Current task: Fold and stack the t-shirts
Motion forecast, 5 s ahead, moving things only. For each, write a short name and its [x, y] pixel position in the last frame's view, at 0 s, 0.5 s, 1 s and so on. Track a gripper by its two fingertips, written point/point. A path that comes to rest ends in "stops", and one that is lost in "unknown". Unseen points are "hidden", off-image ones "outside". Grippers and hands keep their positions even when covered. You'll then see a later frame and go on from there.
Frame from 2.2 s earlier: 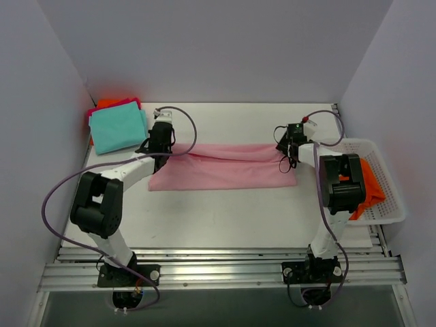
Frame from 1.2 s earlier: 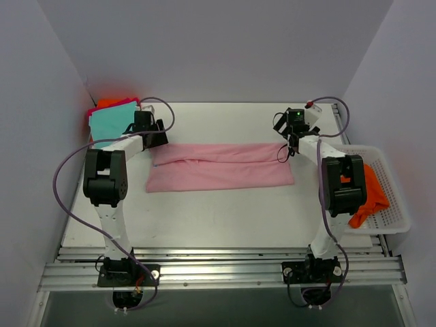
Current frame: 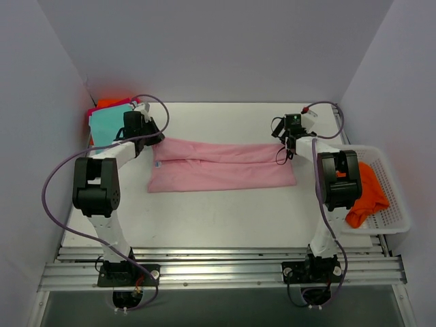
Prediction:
robot's left gripper: [163, 137]/[164, 136] [161, 136]/[164, 135] [160, 137]/[165, 136] [157, 145]/[161, 143] [153, 146]/[159, 143] [158, 145]/[160, 144] [160, 150]/[160, 150] [158, 144]/[158, 144] [169, 162]/[169, 162] [138, 171]/[161, 167] [159, 140]/[159, 140]
robot's right gripper: [279, 134]/[296, 145] [277, 134]/[294, 145] [276, 134]/[293, 145] [275, 135]/[292, 146] [274, 135]/[291, 146] [273, 137]/[290, 148] [273, 137]/[290, 148] [272, 136]/[289, 147] stops

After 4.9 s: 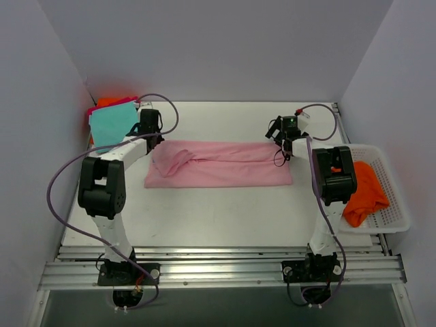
pink t-shirt: [218, 165] [219, 167] [221, 168] [222, 168] [223, 171] [226, 179] [226, 179] [227, 163] [234, 144] [232, 147] [215, 160]
robot's left gripper: [154, 140]/[155, 140] [171, 149]/[171, 149] [175, 151]/[175, 151] [174, 149]/[174, 149] [191, 168]/[191, 168] [195, 175]/[195, 175] [174, 185]/[174, 185] [177, 158]/[177, 158] [198, 119]/[198, 119] [204, 117]/[204, 117] [206, 118]/[206, 118]
robot's right gripper: [270, 135]/[286, 146] [270, 134]/[286, 144] [270, 134]/[286, 144] [270, 134]/[286, 144] [270, 133]/[286, 144] [270, 133]/[286, 144] [270, 133]/[286, 144] [270, 135]/[287, 146] [269, 136]/[286, 146] [254, 158]/[273, 167] [205, 190]/[226, 192]

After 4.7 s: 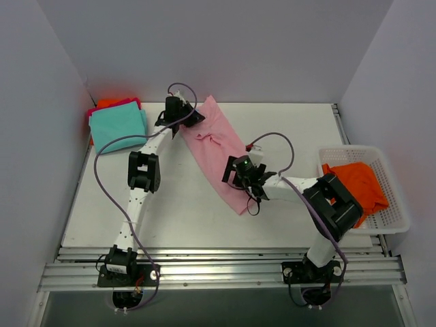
pink t-shirt: [222, 155] [208, 165] stops
robot's left gripper: [205, 117]/[205, 117] [209, 120]/[209, 120] [196, 71]/[196, 71] [184, 158]/[193, 157] [180, 208]/[192, 206] [172, 232]/[182, 230] [172, 225]/[185, 221] [168, 228]/[183, 223] [170, 223]/[184, 218] [177, 222]/[190, 218] [180, 221]/[189, 218]
robot's right gripper: [226, 175]/[246, 180] [195, 200]/[217, 201] [182, 202]/[210, 201] [237, 191]/[262, 193] [218, 208]/[240, 207] [215, 213]/[236, 213] [220, 212]/[242, 212] [221, 214]/[243, 214] [219, 211]/[240, 212] [220, 210]/[237, 211] [222, 212]/[238, 214]

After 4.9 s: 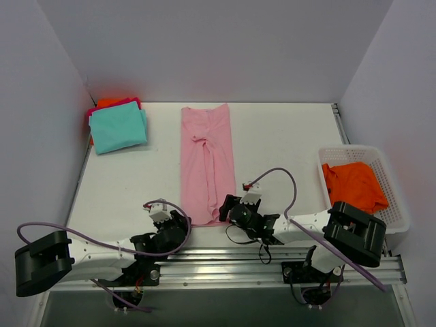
pink t-shirt: [208, 165] [208, 165] [208, 165] [209, 166] [211, 166] [210, 156] [209, 152] stops
robot's left gripper: [180, 221]/[190, 218] [183, 219]/[192, 216] [183, 217]/[191, 215] [189, 219]/[189, 219] [189, 209]/[189, 209] [184, 189]/[184, 189] [187, 170]/[187, 170] [180, 152]/[193, 145] [166, 142]/[181, 133] [176, 189]/[192, 181] [177, 188]/[193, 179]
robot's right gripper: [221, 210]/[237, 212] [222, 216]/[237, 219] [229, 216]/[231, 216] [234, 218]/[234, 218] [241, 210]/[241, 210] [238, 184]/[238, 184] [237, 167]/[237, 167] [227, 147]/[246, 152] [240, 138]/[260, 145] [241, 174]/[260, 180] [229, 177]/[246, 182]

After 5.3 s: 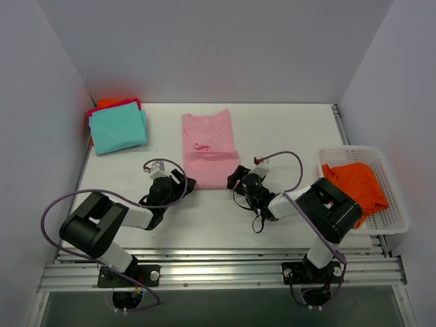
pink t-shirt: [211, 151] [209, 151] [211, 159] [209, 164] [207, 157] [204, 141] [204, 136] [204, 136] [208, 137] [218, 140] [210, 138]
robot's left gripper: [183, 187]/[195, 180] [191, 186]/[191, 186] [192, 183]/[192, 183] [186, 182]/[186, 182] [183, 160]/[183, 160] [176, 109]/[189, 100] [168, 118]/[181, 110] [173, 130]/[186, 123] [190, 132]/[204, 126] [204, 133]/[204, 133] [193, 133]/[193, 133]
robot's right gripper: [229, 178]/[241, 182] [232, 182]/[232, 182] [237, 188]/[237, 188] [233, 166]/[233, 166] [233, 156]/[233, 156] [221, 104]/[239, 113] [234, 127]/[252, 135] [251, 132]/[269, 142] [271, 133]/[288, 145] [279, 136]/[294, 150] [277, 134]/[292, 147]

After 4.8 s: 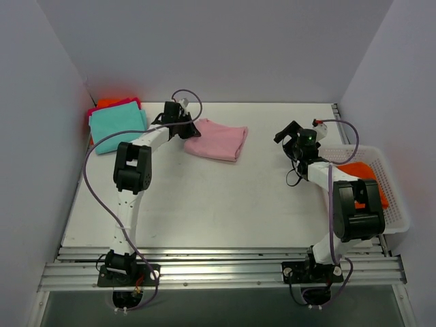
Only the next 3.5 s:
pink t-shirt: [217, 140] [192, 132] [154, 117] [128, 112] [123, 119] stops
robot's left gripper: [200, 134]/[200, 134] [182, 116]/[182, 115] [154, 93]/[155, 93] [112, 98]/[112, 98] [101, 116]/[101, 116] [98, 121]/[104, 114] [72, 124]/[87, 108] [97, 108]/[118, 94]
robot's right gripper: [277, 135]/[292, 148] [277, 133]/[291, 146] [274, 136]/[287, 148] [270, 139]/[283, 152] [269, 140]/[282, 152] [268, 141]/[280, 153] [266, 140]/[279, 152] [261, 141]/[275, 152]

